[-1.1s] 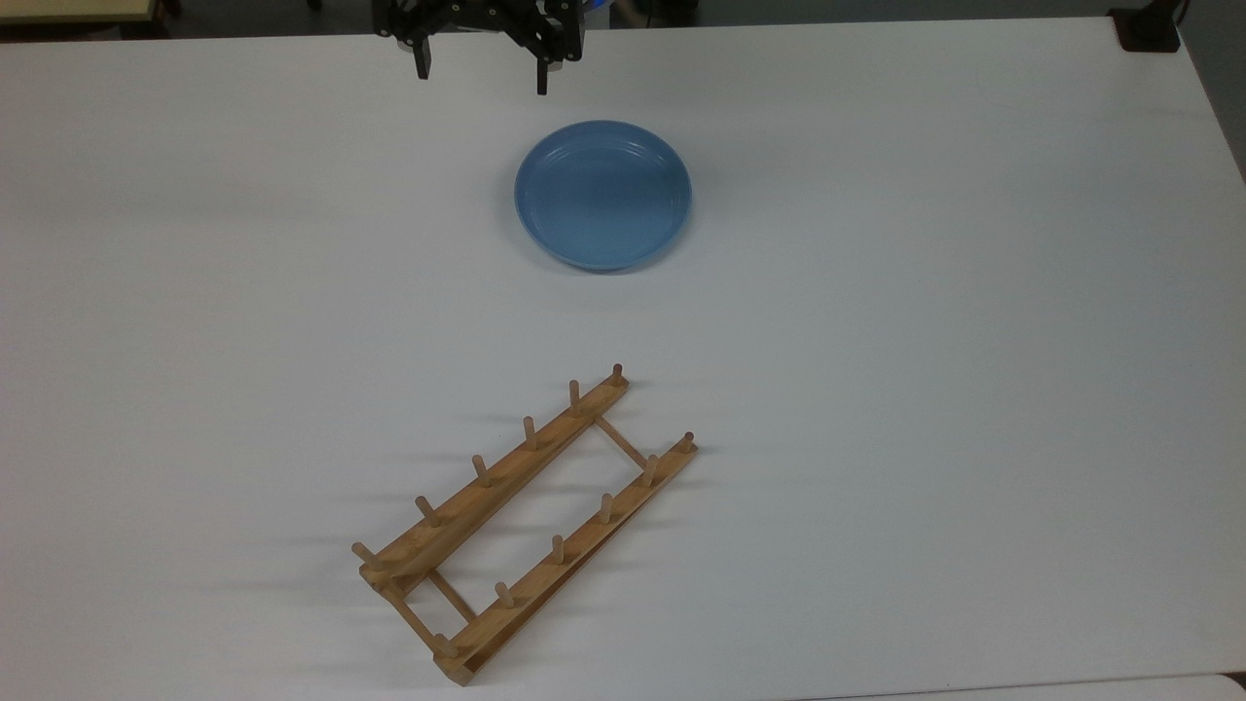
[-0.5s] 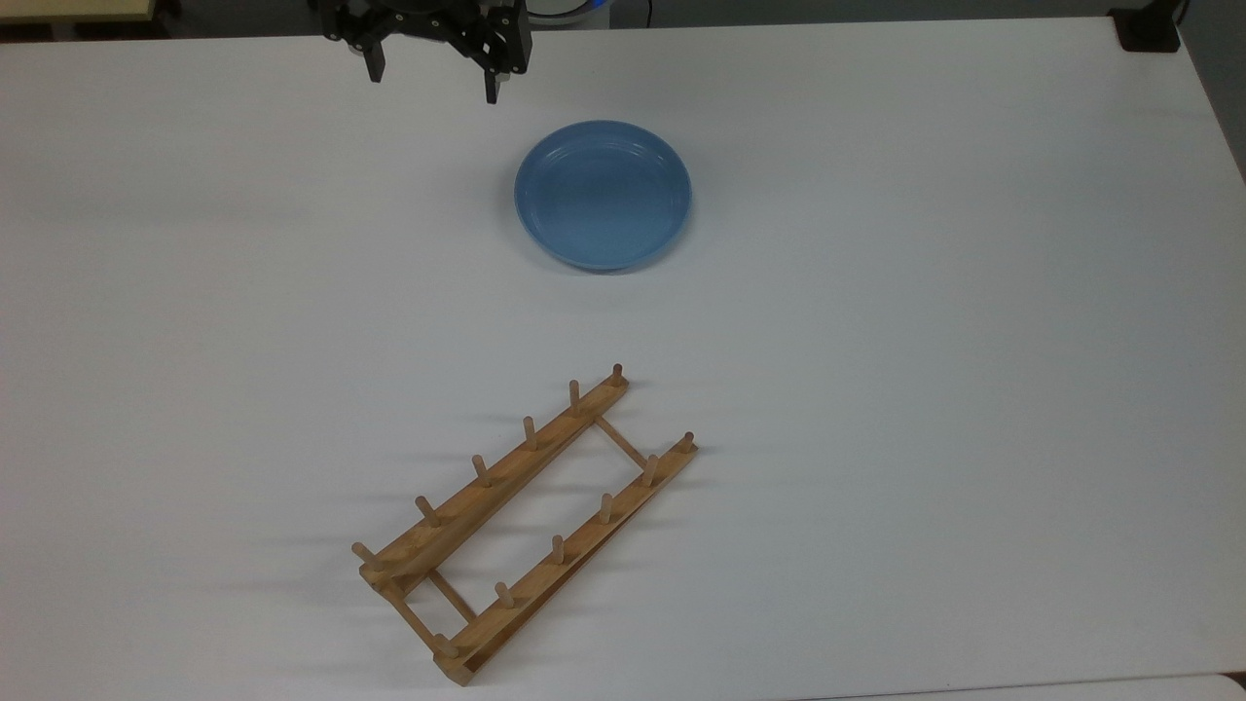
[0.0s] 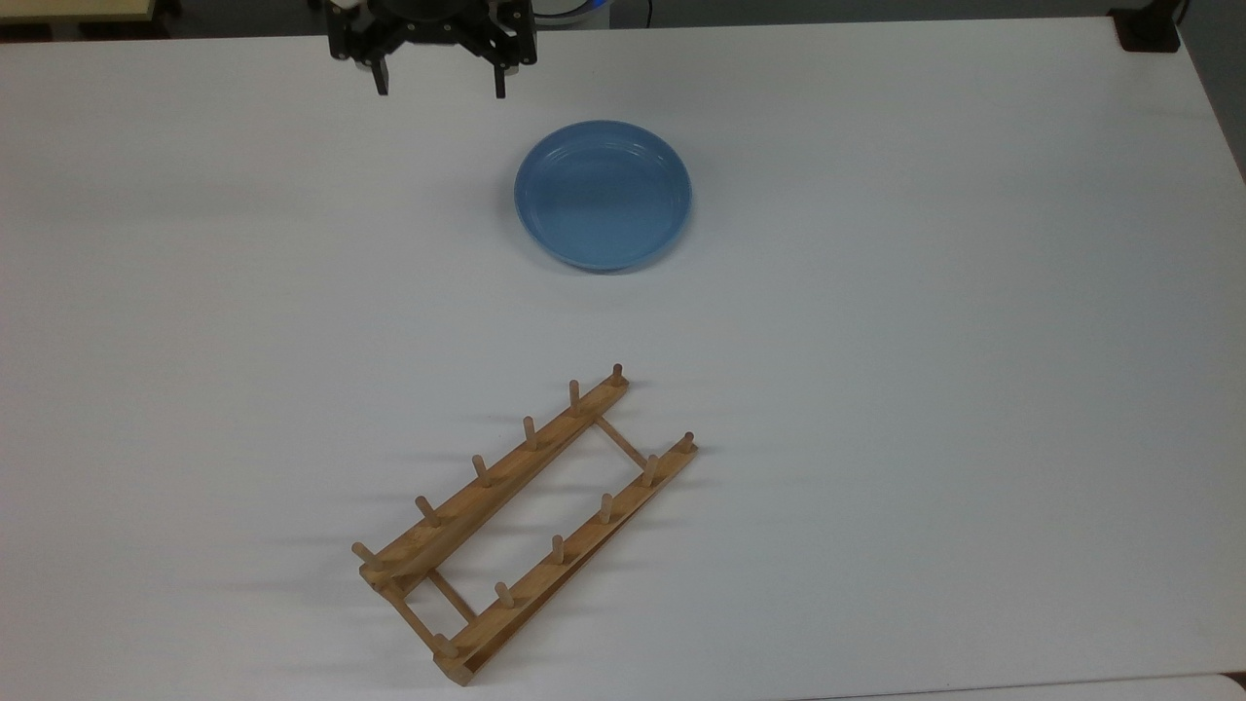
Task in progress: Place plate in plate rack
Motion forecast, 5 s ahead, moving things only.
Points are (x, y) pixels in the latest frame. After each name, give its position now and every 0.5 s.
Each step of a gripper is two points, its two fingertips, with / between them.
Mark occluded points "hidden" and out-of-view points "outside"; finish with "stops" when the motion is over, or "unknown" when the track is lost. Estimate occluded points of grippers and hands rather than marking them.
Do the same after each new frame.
blue plate: (604, 195) (604, 195) (604, 195) (605, 195) (610, 215) (611, 220) (596, 283) (561, 375) (556, 438) (550, 456) (522, 458)
gripper: (389, 88)/(496, 90) (446, 153)/(537, 133) (500, 210)/(572, 187) (524, 236)/(551, 227) (523, 237)/(530, 235) (511, 223)/(517, 222) (483, 245)/(489, 246) (430, 310)/(436, 312) (449, 372)/(456, 374) (428, 389)/(435, 391) (412, 392)/(419, 394)

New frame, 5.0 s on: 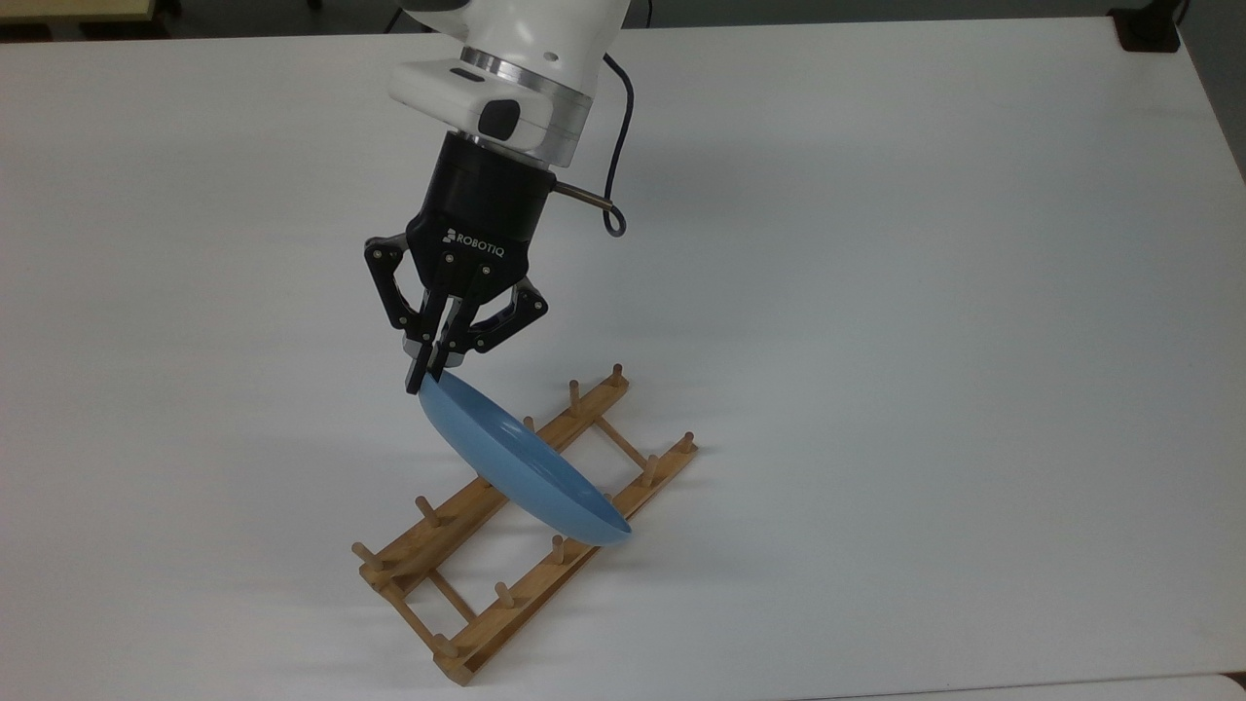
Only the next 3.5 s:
blue plate: (524, 458) (508, 465) (529, 465) (545, 476) stops
gripper: (412, 392)/(419, 394) (399, 389)/(406, 391) (422, 390)/(429, 392) (454, 404)/(461, 406) (428, 395)/(492, 418) (416, 334)/(531, 383) (490, 255)/(600, 293) (489, 130)/(597, 142)

